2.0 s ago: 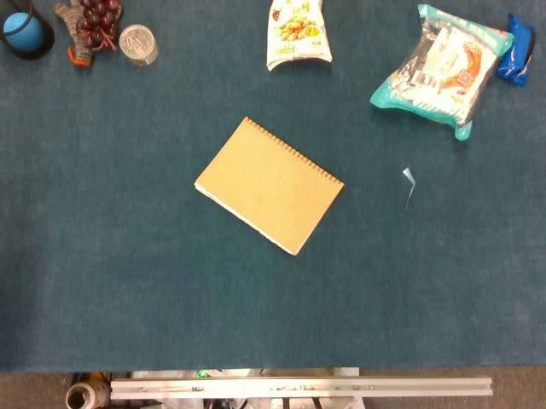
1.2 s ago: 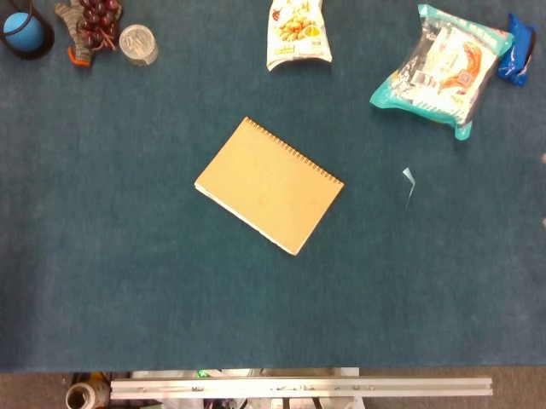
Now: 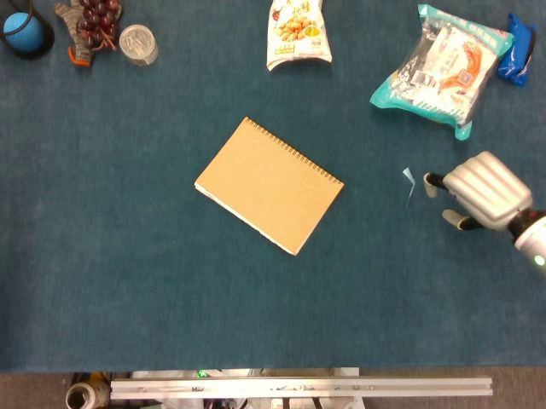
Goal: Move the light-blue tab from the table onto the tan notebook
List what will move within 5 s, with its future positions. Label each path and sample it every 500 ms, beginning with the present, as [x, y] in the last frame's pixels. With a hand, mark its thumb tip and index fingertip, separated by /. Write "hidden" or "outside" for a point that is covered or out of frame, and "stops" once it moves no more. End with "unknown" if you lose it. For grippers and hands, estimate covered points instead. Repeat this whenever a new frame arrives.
light-blue paper tab: [411, 184] [411, 184] [411, 184] [411, 184] [411, 185] [411, 187] [409, 192] [381, 195] [312, 204] [273, 204] [264, 210]
right robot hand: [444, 213]/[433, 196] [424, 206]/[413, 191] [418, 205]/[406, 190] [413, 199]/[404, 190] [412, 198]/[404, 191] [411, 198]/[406, 193] [407, 198]/[405, 194] [377, 199]/[377, 195] [306, 208]/[307, 204] [266, 210]/[266, 207] [257, 216]/[256, 212]

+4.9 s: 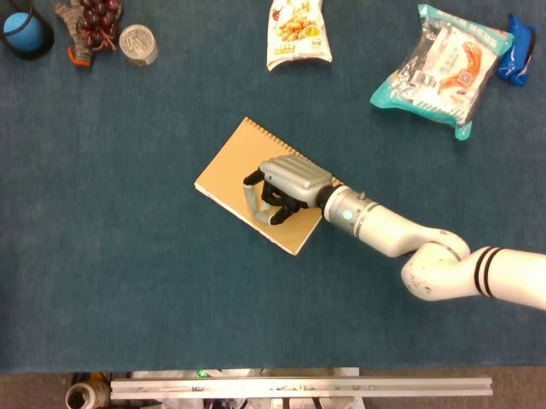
light-blue paper tab: [263, 210] [268, 213] [264, 212] [263, 212] [270, 213] stops
right robot hand: [256, 215]/[255, 211] [263, 222]/[259, 213] [269, 222]/[261, 202] [274, 238]/[271, 214] [281, 249]/[274, 220] [281, 250]/[276, 221] [305, 202]/[296, 181] [387, 137]/[375, 117] [436, 110]/[422, 90] [457, 93]/[441, 71] [465, 83]/[452, 60]
left robot hand: outside outside outside outside outside outside outside [61, 240]/[84, 177] [119, 247]/[159, 203] [179, 252]/[229, 218] [224, 257]/[276, 229]

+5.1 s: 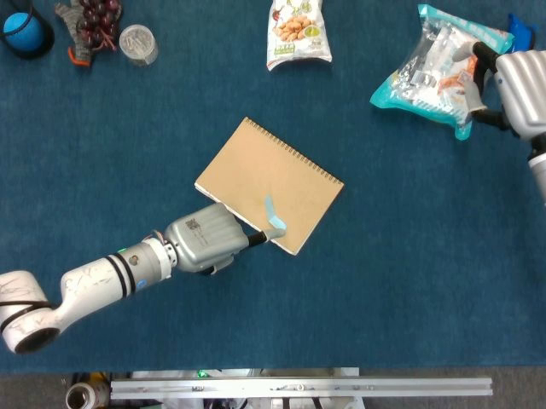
right robot hand: [467, 81]/[454, 59] [479, 80]/[463, 55] [484, 79]/[468, 55] [487, 80]/[471, 55] [490, 81]/[475, 56] [495, 81]/[479, 56] [499, 80]/[483, 55] [504, 81]/[488, 55] [509, 81]/[493, 55] [513, 81]/[497, 55] [514, 81]/[498, 55]
left robot hand: [232, 258]/[284, 232] [229, 246]/[276, 218] [228, 247]/[275, 220] [229, 248]/[277, 221] [228, 248]/[276, 221] [233, 251]/[280, 223] [235, 255]/[283, 227] [238, 258]/[285, 230] [240, 259]/[286, 232] stops

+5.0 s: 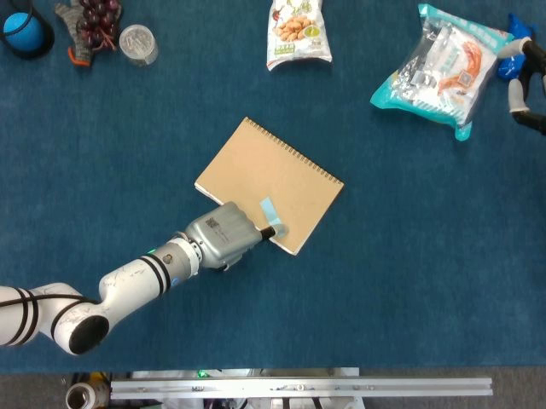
right robot hand: [514, 81]/[498, 55] [517, 80]/[502, 55] [516, 80]/[500, 55] [513, 82]/[497, 56] [514, 82]/[498, 56] [514, 82]/[498, 57] [516, 82]/[499, 57] [519, 82]/[502, 56] [520, 82]/[503, 55] [534, 78]/[519, 51] outside
left robot hand: [241, 256]/[286, 229] [243, 259]/[288, 231] [238, 256]/[284, 227] [232, 257]/[278, 228] [234, 258]/[279, 229] [234, 263]/[280, 234] [235, 263]/[281, 234] [237, 257]/[283, 228] [239, 265]/[285, 236] [226, 256]/[272, 222] [182, 232]/[224, 188]

